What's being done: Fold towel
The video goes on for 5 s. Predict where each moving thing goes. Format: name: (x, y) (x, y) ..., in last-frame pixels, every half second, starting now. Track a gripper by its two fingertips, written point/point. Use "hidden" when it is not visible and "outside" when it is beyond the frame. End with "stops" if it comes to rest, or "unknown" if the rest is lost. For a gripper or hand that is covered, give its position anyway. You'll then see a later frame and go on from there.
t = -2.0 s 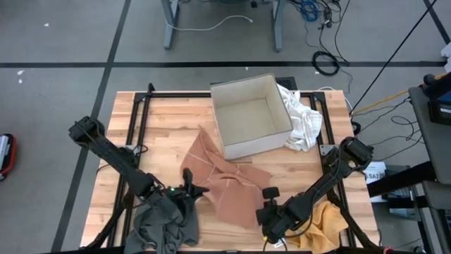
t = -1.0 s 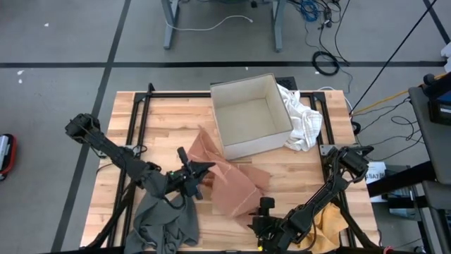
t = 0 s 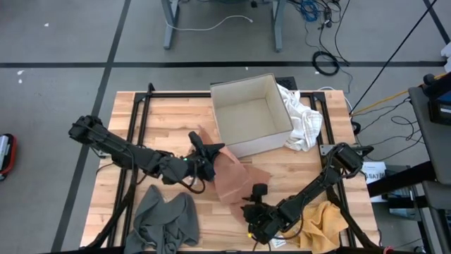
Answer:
salmon towel with white stripes: (229, 174) (229, 172) (227, 166) (227, 165) (227, 165) (227, 165) (227, 165) (227, 166) (227, 169) (228, 173) (228, 175)
robot's left gripper: (225, 144)/(225, 144) (219, 134)/(219, 134) (220, 138)/(220, 138) (220, 140)/(220, 140) (221, 142)/(221, 142) (220, 143)/(220, 143) (220, 144)/(220, 144) (220, 144)/(220, 144) (219, 149)/(219, 149) (214, 161)/(214, 161) (207, 163)/(207, 163)
robot's right gripper: (241, 206)/(242, 198) (240, 217)/(239, 209) (235, 201)/(236, 193) (236, 194)/(237, 186) (237, 186)/(238, 179) (238, 193)/(239, 185) (238, 192)/(238, 188) (240, 187)/(240, 187) (253, 203)/(253, 203) (262, 210)/(262, 210) (272, 204)/(272, 204)

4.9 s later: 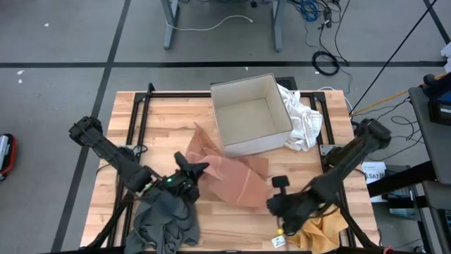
salmon towel with white stripes: (227, 174) (225, 179) (217, 185) (213, 193) (210, 199) (207, 198) (201, 200) (201, 200) (201, 200) (202, 200) (207, 200)
robot's left gripper: (210, 163)/(210, 163) (181, 159)/(181, 159) (163, 190)/(163, 190) (164, 231)/(164, 231) (166, 211)/(166, 211) (162, 201)/(162, 201) (165, 184)/(166, 185) (168, 175)/(169, 180) (175, 186)/(175, 191) (181, 194)/(181, 199) (191, 207)/(190, 211)
robot's right gripper: (268, 206)/(268, 206) (298, 192)/(298, 192) (309, 193)/(309, 193) (300, 217)/(300, 217) (281, 187)/(281, 187) (263, 161)/(263, 159) (264, 177)/(262, 166) (258, 218)/(254, 210) (255, 223)/(251, 216) (252, 214)/(250, 210) (261, 205)/(261, 204)

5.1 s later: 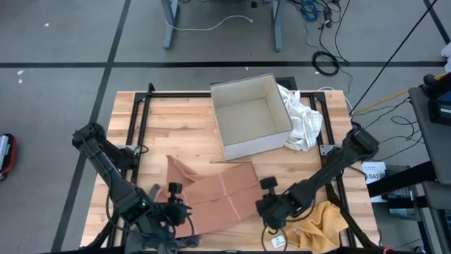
salmon towel with white stripes: (208, 200) (217, 198) (224, 200) (229, 202) (232, 203) (232, 203) (232, 203) (232, 202) (232, 202) (234, 201) (237, 193)
robot's left gripper: (193, 209)/(192, 213) (205, 223)/(203, 227) (218, 213)/(217, 217) (206, 187)/(205, 191) (205, 189)/(204, 193) (207, 196)/(202, 203) (211, 204)/(205, 210) (207, 201)/(202, 204) (205, 197)/(204, 198) (212, 171)/(212, 171) (201, 150)/(201, 150)
robot's right gripper: (262, 204)/(262, 204) (271, 199)/(271, 199) (273, 194)/(273, 194) (291, 202)/(291, 202) (293, 204)/(293, 204) (293, 205)/(293, 205) (291, 204)/(291, 204) stops

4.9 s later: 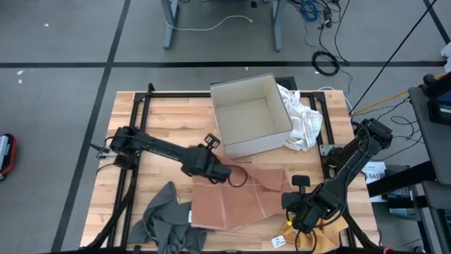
salmon towel with white stripes: (237, 193) (237, 193) (237, 193) (237, 193) (237, 193) (237, 190) (236, 186) (230, 187) (241, 173) (249, 179) (248, 183)
robot's left gripper: (201, 149)/(201, 149) (202, 153)/(198, 159) (199, 197)/(195, 206) (202, 222)/(198, 231) (202, 222)/(198, 230) (204, 216)/(201, 221) (200, 196)/(200, 196) (193, 152)/(193, 152) (180, 142)/(180, 142) (187, 149)/(187, 149) (188, 162)/(188, 162)
robot's right gripper: (289, 203)/(289, 203) (290, 204)/(290, 204) (290, 204)/(290, 204) (289, 204)/(289, 204) (288, 204)/(288, 204) (288, 204)/(288, 204) (288, 204)/(288, 204) (288, 201)/(288, 201) (306, 171)/(306, 171) (307, 177)/(307, 177) (310, 187)/(310, 187)

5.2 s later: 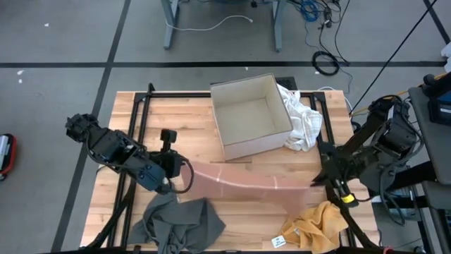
salmon towel with white stripes: (247, 184) (250, 154) (246, 173) (242, 191) (241, 193) (241, 194) (243, 192) (244, 190) (245, 188) stops
robot's left gripper: (189, 159)/(189, 159) (192, 135)/(192, 135) (187, 176)/(187, 176) (188, 192)/(188, 192) (188, 201)/(188, 201) (192, 186)/(192, 187) (199, 165)/(199, 166) (202, 160)/(202, 161) (207, 149)/(207, 153) (205, 144)/(206, 149) (219, 170)/(218, 175)
robot's right gripper: (310, 184)/(310, 184) (308, 155)/(308, 155) (296, 201)/(296, 201) (284, 220)/(284, 220) (282, 234)/(282, 234) (286, 225)/(286, 225) (291, 199)/(291, 199) (292, 191)/(292, 190) (294, 185)/(295, 179) (290, 187)/(291, 181) (281, 197)/(281, 191)

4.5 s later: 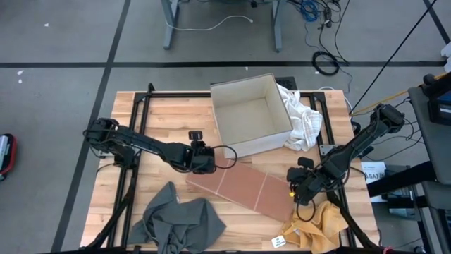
salmon towel with white stripes: (244, 186) (244, 186) (244, 185) (244, 185) (244, 185) (244, 185) (244, 185) (240, 183) (230, 180) stops
robot's left gripper: (205, 144)/(206, 149) (219, 170)/(218, 175) (233, 187)/(231, 193) (243, 196)/(241, 201) (248, 200)/(246, 206) (243, 197)/(242, 202) (239, 194)/(238, 198) stops
robot's right gripper: (290, 187)/(291, 181) (281, 197)/(281, 191) (282, 210)/(281, 203) (283, 226)/(281, 219) (286, 222)/(286, 215) (284, 221)/(284, 216) (284, 216)/(284, 216) (273, 207)/(273, 207) (247, 195)/(247, 195) (242, 201)/(241, 196) (263, 202)/(262, 191)

